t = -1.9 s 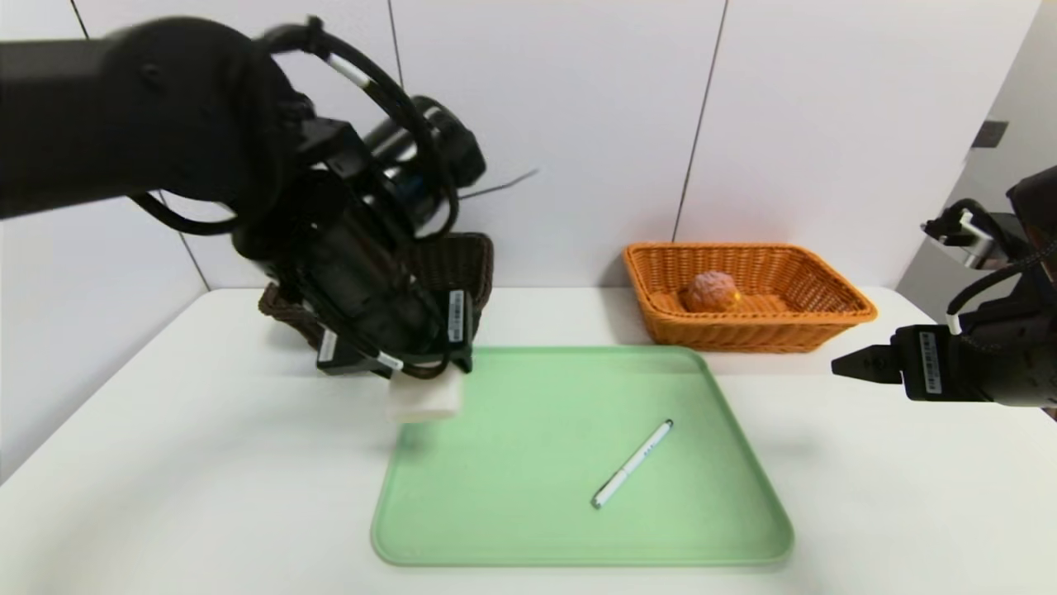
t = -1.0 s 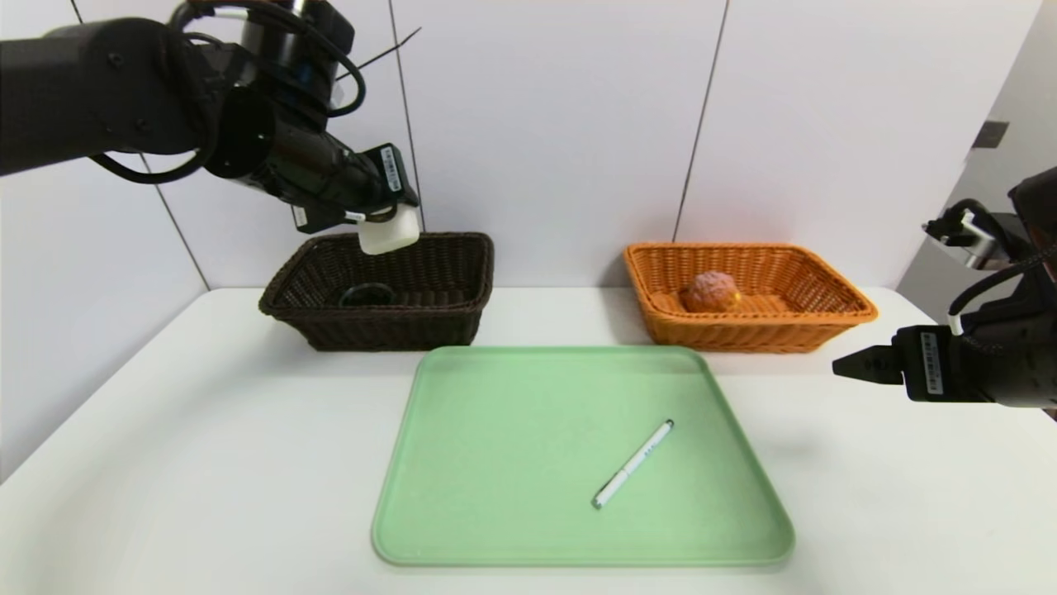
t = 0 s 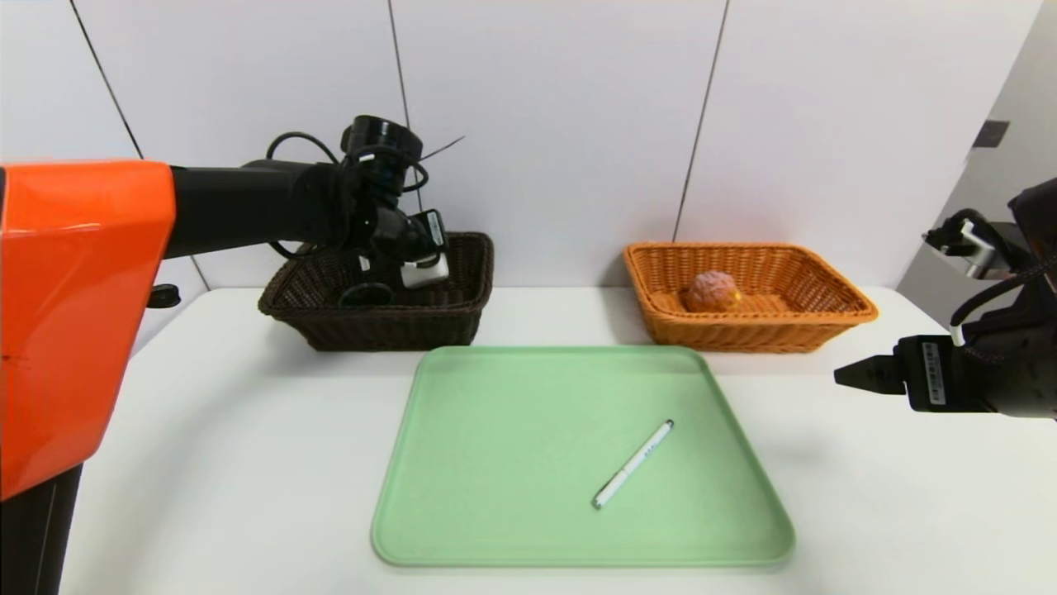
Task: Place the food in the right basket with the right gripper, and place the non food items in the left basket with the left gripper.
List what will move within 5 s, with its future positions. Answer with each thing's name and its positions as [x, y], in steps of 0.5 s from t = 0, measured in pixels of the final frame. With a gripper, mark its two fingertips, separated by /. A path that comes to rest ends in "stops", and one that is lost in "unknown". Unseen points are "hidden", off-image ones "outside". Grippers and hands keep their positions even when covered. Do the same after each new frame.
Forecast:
white soap-like block: [424, 268] [427, 286] [432, 295] [439, 296] [439, 296] [439, 296] [439, 296] [439, 296] hidden hidden hidden
robot's left gripper: [407, 256]/[441, 245] [411, 274]/[444, 263] [414, 287]/[447, 277] [404, 285]/[453, 272] [370, 245]/[436, 238] [463, 231]/[542, 235] [568, 304]/[657, 346] [605, 370]/[685, 429] [619, 403]/[692, 468] [602, 418]/[671, 485] [598, 410]/[666, 478]
robot's right gripper: [844, 380]/[949, 378] [844, 382]/[949, 381] [842, 383]/[947, 381] [836, 378]/[939, 376] [833, 377]/[935, 375] [832, 373]/[934, 372] [832, 371]/[934, 371] [833, 371]/[934, 372] [827, 377]/[926, 378] [824, 383]/[922, 383] [827, 390]/[926, 389]

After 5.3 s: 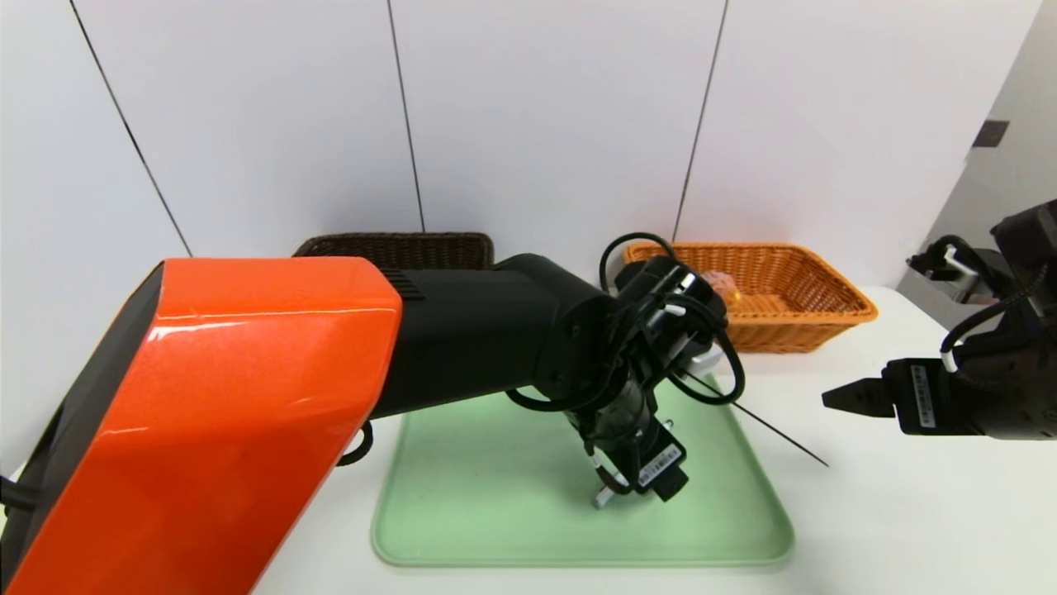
white pen: [634, 463] [634, 463] [634, 463] [634, 463] [634, 463] [634, 463] [634, 463] [635, 454] [636, 445] [592, 355] [474, 268]
robot's left gripper: [604, 408]/[667, 480] [598, 402]/[664, 469] [599, 410]/[666, 477] [600, 419]/[665, 486] [611, 432]/[678, 500] [610, 432]/[678, 499] [626, 449]/[658, 480] [637, 461]/[639, 462] [639, 442]/[641, 444] [616, 369]/[618, 369] [475, 250]/[476, 250]
robot's right gripper: [831, 402]/[931, 401] [838, 415]/[939, 412] [837, 414]/[938, 411] [836, 414]/[937, 410] [835, 414]/[936, 410] [836, 416]/[937, 411] [836, 414]/[937, 410] [836, 412]/[937, 408] [838, 413]/[940, 409] [844, 424]/[946, 420] [843, 425]/[945, 420]

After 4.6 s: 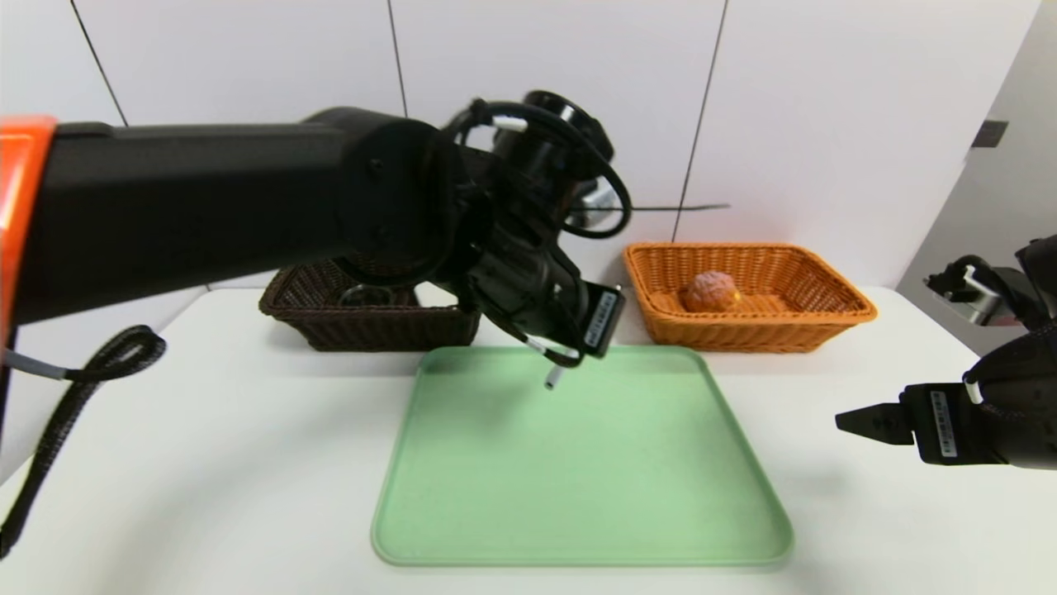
white pen: [583, 337] [447, 250] [401, 242] [406, 266] [412, 281] [413, 288] stops
robot's left gripper: [595, 340]/[597, 341] [447, 239]/[449, 239] [401, 238]/[402, 238] [409, 262]/[410, 262] [414, 272]/[416, 272] [411, 279]/[423, 278] [388, 252]/[431, 250] [298, 266]/[366, 276] [130, 264]/[238, 285] outside/[62, 341] outside
robot's right gripper: [844, 425]/[946, 420] [843, 425]/[944, 421] [839, 437]/[940, 431] [836, 436]/[937, 430] [836, 438]/[937, 432] [837, 437]/[937, 431] [838, 433]/[939, 427] [844, 392]/[945, 382] [816, 273]/[908, 265] [904, 333]/[1009, 326] outside

